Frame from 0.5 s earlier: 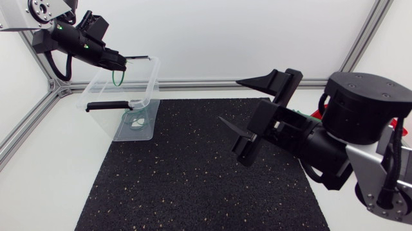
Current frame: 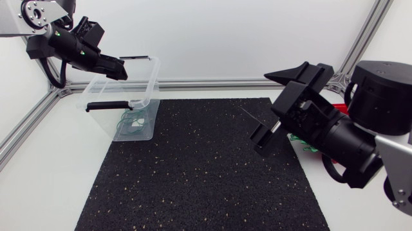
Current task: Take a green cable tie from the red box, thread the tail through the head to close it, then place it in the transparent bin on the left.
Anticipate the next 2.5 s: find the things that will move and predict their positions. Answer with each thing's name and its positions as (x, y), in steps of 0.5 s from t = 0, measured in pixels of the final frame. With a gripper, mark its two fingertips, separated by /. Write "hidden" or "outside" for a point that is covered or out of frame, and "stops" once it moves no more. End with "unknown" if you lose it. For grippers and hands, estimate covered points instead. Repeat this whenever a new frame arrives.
robot's left gripper: (106, 72)/(129, 79) (59, 61)/(94, 71) (34, 88)/(75, 99) (27, 116)/(71, 123) (40, 138)/(79, 141) (47, 144)/(83, 145)
robot's right gripper: (238, 110)/(263, 76) (296, 87)/(338, 63) (327, 106)/(374, 93) (324, 131)/(364, 126) (321, 140)/(358, 139) (321, 140)/(358, 139)

